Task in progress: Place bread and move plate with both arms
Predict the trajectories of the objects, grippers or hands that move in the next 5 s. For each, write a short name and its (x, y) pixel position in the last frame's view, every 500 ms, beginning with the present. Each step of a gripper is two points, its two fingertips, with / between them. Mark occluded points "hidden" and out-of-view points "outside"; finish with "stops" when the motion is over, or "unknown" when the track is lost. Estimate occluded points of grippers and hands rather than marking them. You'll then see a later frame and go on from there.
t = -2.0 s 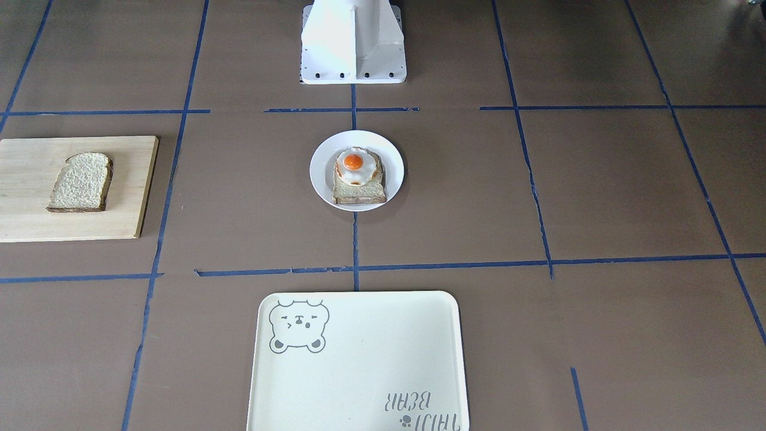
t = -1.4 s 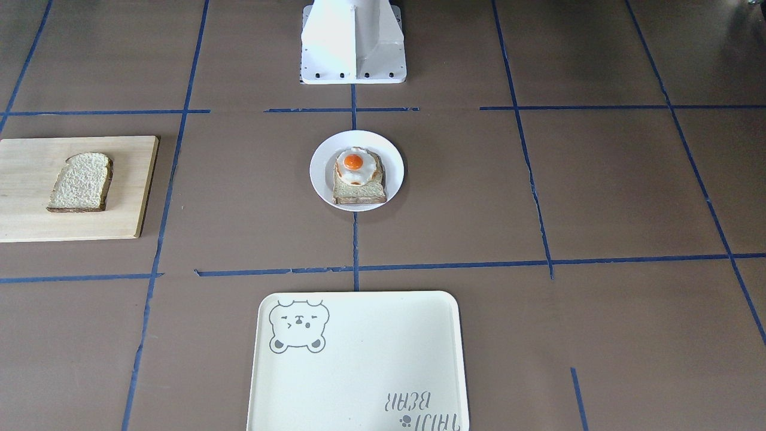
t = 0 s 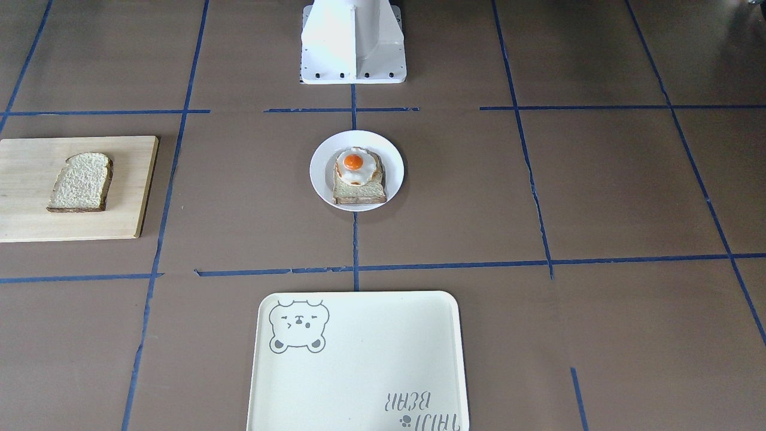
plain bread slice: (81, 182) (81, 182) (81, 182) (81, 182) (81, 182) (80, 182) (79, 183) (90, 182) (123, 176) (180, 167) (275, 154)
robot's right gripper: outside outside (46, 169)/(7, 172) (64, 178)/(29, 180) (68, 182)/(37, 184) (69, 182)/(44, 184) (65, 183)/(54, 184) (68, 183)/(67, 183) (86, 170)/(85, 170) (141, 164)/(140, 165) (267, 141)/(266, 142)

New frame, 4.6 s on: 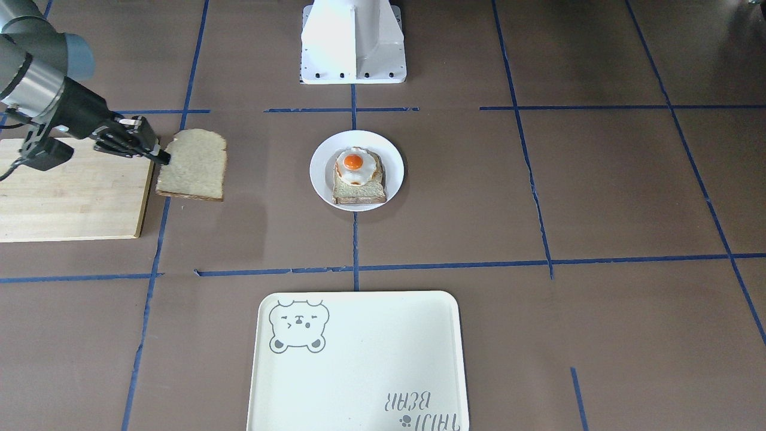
plain bread slice: (194, 165) (301, 150) (353, 152) (358, 164) (357, 169) stops
robot's left gripper: outside outside outside outside outside outside outside outside/(759, 132) (691, 151)/(659, 148) (561, 157)/(533, 156) (459, 161)/(433, 156)
robot's right gripper: (169, 160)/(168, 161) (293, 139)/(293, 139) (336, 148)/(335, 149) (334, 159)/(333, 160) (332, 165)/(331, 165) (335, 167)/(334, 168) (339, 166)/(330, 170) (323, 155)/(293, 170) (232, 167)/(200, 177) (141, 168)/(108, 176) (90, 162)/(55, 171)

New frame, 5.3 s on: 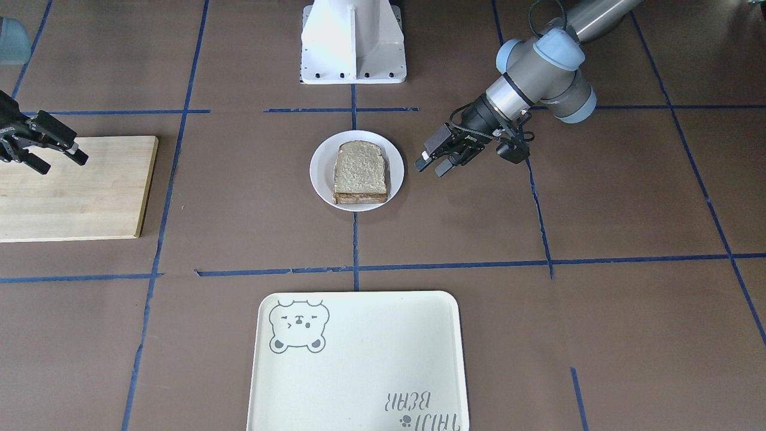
plain bread slice: (360, 170) (360, 170) (360, 170) (360, 170) (360, 170) (358, 172) (357, 182) (357, 222) (357, 262) (364, 310) (371, 357)
round white plate: (357, 171) (357, 171) (357, 171) (357, 171) (357, 171) (354, 171) (351, 180) (349, 218) (347, 256) (355, 302) (364, 349)
bread slice with fried egg: (359, 177) (359, 177) (359, 177) (359, 177) (359, 177) (358, 179) (357, 188) (357, 228) (357, 267) (363, 313) (370, 360)
robot's left gripper: (437, 173)/(418, 168) (422, 174)/(409, 169) (411, 171)/(401, 166) (402, 168)/(393, 164) (394, 167)/(388, 165) (389, 164)/(386, 163) (381, 160)/(380, 159) (380, 174)/(379, 174) (383, 231)/(382, 231) (370, 298)/(369, 298) (388, 322)/(387, 322)

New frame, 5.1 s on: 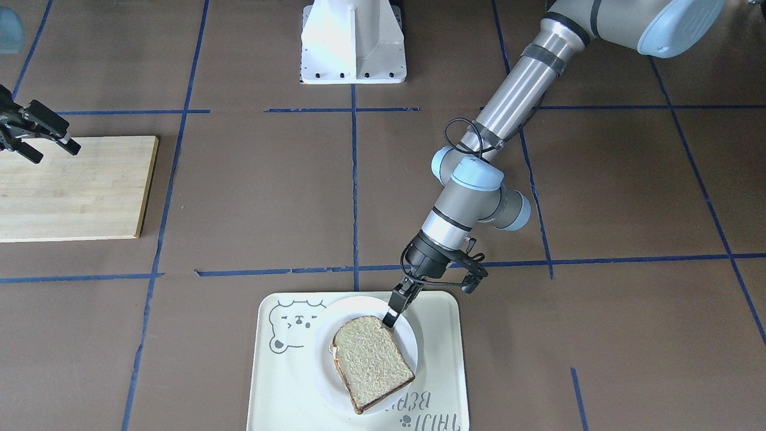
robot's left gripper: (388, 322)/(387, 323) (395, 325)/(390, 329) (429, 312)/(423, 316) (489, 282)/(483, 285) (632, 245)/(620, 243) (765, 231)/(738, 226) outside outside outside stops
robot's right gripper: (77, 152)/(42, 160) (77, 153)/(42, 161) (76, 154)/(41, 161) (65, 157)/(29, 164) (25, 166)/outside outside outside outside outside outside outside

